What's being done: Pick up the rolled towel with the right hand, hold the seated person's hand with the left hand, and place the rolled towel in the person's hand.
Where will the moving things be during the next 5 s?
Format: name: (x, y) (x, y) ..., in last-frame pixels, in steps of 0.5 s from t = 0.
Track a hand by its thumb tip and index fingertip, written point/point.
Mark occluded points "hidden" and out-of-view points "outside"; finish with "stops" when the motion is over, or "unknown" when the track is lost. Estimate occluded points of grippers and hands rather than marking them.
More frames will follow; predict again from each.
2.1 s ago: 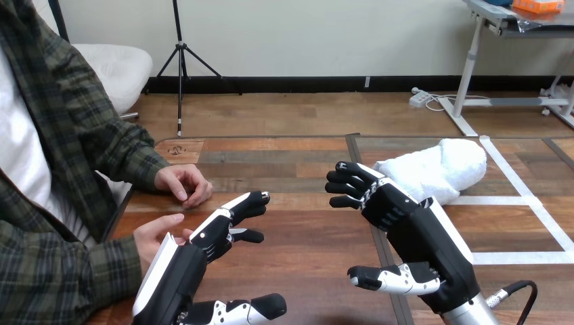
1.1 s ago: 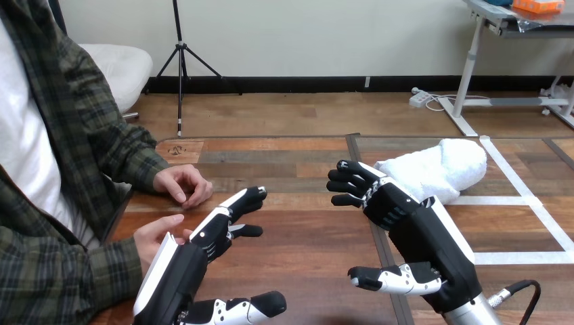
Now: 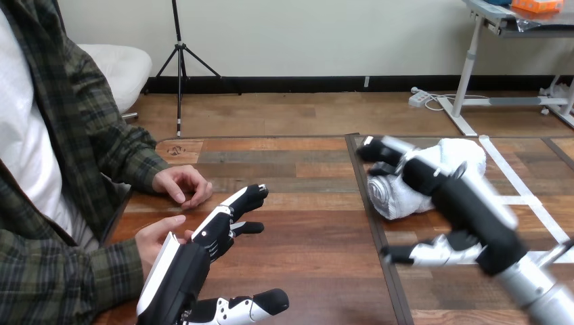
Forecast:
left robot hand: (286, 300)/(266, 189) (288, 298)/(267, 188) (290, 295)/(270, 186) (289, 295)/(270, 185) (287, 295)/(268, 185) (285, 298)/(266, 186) (282, 302)/(264, 188) (279, 306)/(261, 190) (270, 310)/(252, 195) (261, 315)/(245, 200) (254, 320)/(243, 204)
right robot hand: (381, 254)/(362, 143) (399, 224)/(378, 111) (403, 203)/(386, 86) (397, 201)/(373, 90) (389, 203)/(356, 99) (385, 203)/(348, 111) (396, 205)/(359, 121) (409, 208)/(374, 132) (420, 212)/(388, 136) (428, 216)/(399, 140) (434, 218)/(407, 143)

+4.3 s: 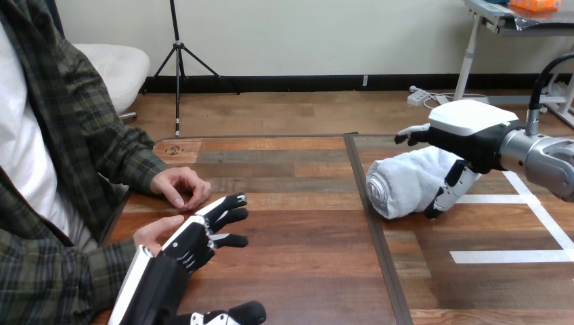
white rolled towel: (427, 178) (427, 178) (427, 178) (427, 178) (427, 178) (427, 178) (428, 179) (429, 182) (431, 186) (436, 194) (437, 201)
left robot hand: (264, 312)/(246, 198) (257, 318)/(244, 202) (249, 323)/(242, 206) (243, 324)/(240, 217) (244, 324)/(244, 225) (251, 324)/(254, 224) (258, 324)/(266, 221) (262, 324)/(269, 220) (253, 324)/(263, 224) (247, 324)/(257, 232) (246, 324)/(255, 236)
right robot hand: (426, 215)/(396, 138) (432, 217)/(404, 142) (438, 220)/(412, 146) (436, 219)/(417, 145) (422, 217)/(410, 143) (410, 218)/(399, 144) (400, 220)/(392, 147) (406, 225)/(396, 156) (404, 222)/(400, 162) (412, 220)/(411, 175) (415, 222)/(418, 188)

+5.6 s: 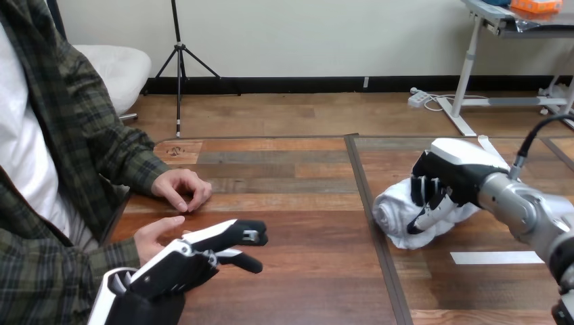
white rolled towel: (429, 204) (406, 207) (383, 212) (361, 223) (351, 231) stops
left robot hand: (253, 324)/(265, 234) (258, 324)/(270, 229) (263, 324)/(274, 223) (267, 324)/(276, 218) (272, 324)/(284, 213) (273, 324)/(285, 212) (272, 324)/(284, 210) (270, 324)/(282, 210) (273, 324)/(285, 211) (279, 324)/(292, 215) (290, 324)/(308, 225)
right robot hand: (410, 230)/(417, 201) (391, 240)/(400, 212) (373, 252)/(383, 224) (363, 268)/(370, 240) (360, 274)/(364, 245) (366, 269)/(362, 238) (375, 264)/(359, 227) (386, 258)/(354, 212) (387, 246)/(341, 190) (389, 238)/(328, 175) (391, 238)/(325, 171)

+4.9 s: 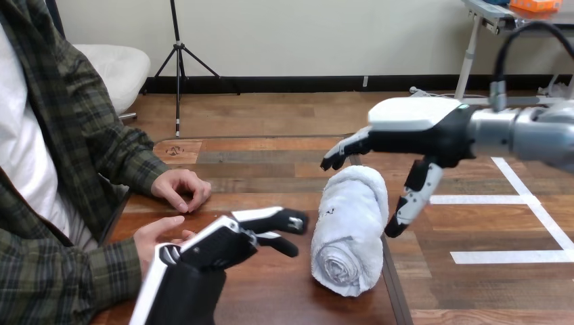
white rolled towel: (350, 230) (350, 230) (350, 225) (345, 226) (333, 229) (320, 233) (324, 232) (342, 227) (362, 218) (377, 208) (373, 201)
left robot hand: (289, 324)/(307, 222) (293, 324)/(314, 237) (289, 324)/(314, 251) (276, 324)/(304, 261) (254, 324)/(277, 270) (229, 324)/(247, 278) (224, 324)/(241, 283) (223, 324)/(237, 287) (221, 324)/(234, 284) (218, 324)/(228, 276) (226, 324)/(234, 265)
right robot hand: (388, 233)/(323, 166) (400, 257)/(334, 189) (405, 265)/(337, 191) (407, 264)/(322, 200) (385, 265)/(295, 212) (357, 268)/(266, 224) (343, 262)/(281, 214) (346, 255)/(305, 208) (351, 245)/(323, 194) (352, 230)/(336, 178) (340, 220)/(336, 170)

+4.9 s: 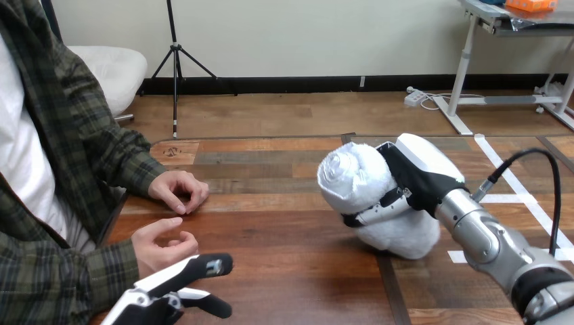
white rolled towel: (377, 202) (359, 199) (348, 204) (346, 207) (348, 208) (348, 210) (350, 210) (352, 210) (363, 206) (371, 201) (379, 192)
left robot hand: (221, 324)/(227, 265) (247, 324)/(260, 264) (248, 324)/(246, 259) (245, 324)/(228, 244) (228, 322)/(183, 214) (184, 309)/(121, 192) (152, 291)/(94, 174) (136, 272)/(89, 155) (133, 270)/(100, 156) (131, 279)/(112, 173) (134, 288)/(124, 192)
right robot hand: (344, 221)/(339, 171) (325, 218)/(323, 168) (315, 223)/(316, 171) (313, 226)/(317, 173) (315, 228)/(319, 175) (316, 229)/(320, 177) (318, 230)/(322, 177) (320, 231)/(324, 177) (330, 230)/(335, 172) (339, 227)/(346, 165) (346, 221)/(357, 155)

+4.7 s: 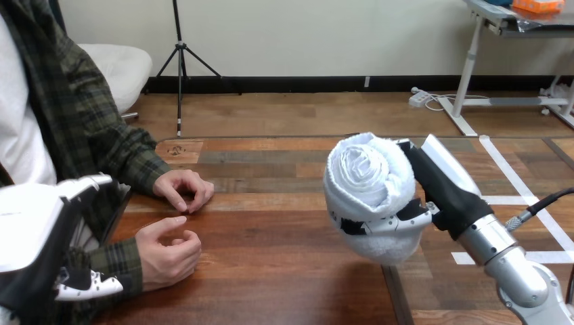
white rolled towel: (373, 198) (382, 188) (392, 177) (404, 169) (423, 162) (448, 155) (474, 148) (498, 143) (516, 144) (522, 146) (519, 149)
left robot hand: (131, 284)/(117, 182) (137, 291)/(128, 198) (142, 299)/(140, 214) (148, 306)/(149, 223) (153, 306)/(156, 225) (156, 295)/(161, 218) (159, 284)/(166, 211) (164, 275)/(170, 207) (166, 273)/(171, 208) (169, 273)/(170, 213) (173, 281)/(169, 219)
right robot hand: (342, 225)/(350, 162) (348, 218)/(361, 150) (355, 210)/(373, 138) (365, 205)/(388, 129) (380, 201)/(408, 122) (402, 199)/(434, 117) (424, 196)/(460, 112) (445, 194)/(485, 109) (463, 196)/(504, 110) (474, 198)/(511, 112) (472, 203)/(509, 115)
human hand on the left: (186, 219)/(185, 233) (186, 218)/(186, 232) (186, 217)/(186, 232) (186, 217)/(187, 232) (186, 215)/(188, 229) (189, 210)/(190, 222) (191, 204)/(192, 214) (193, 201)/(194, 209) (196, 204)/(197, 211) (196, 210)/(198, 215) (196, 216)/(199, 218)

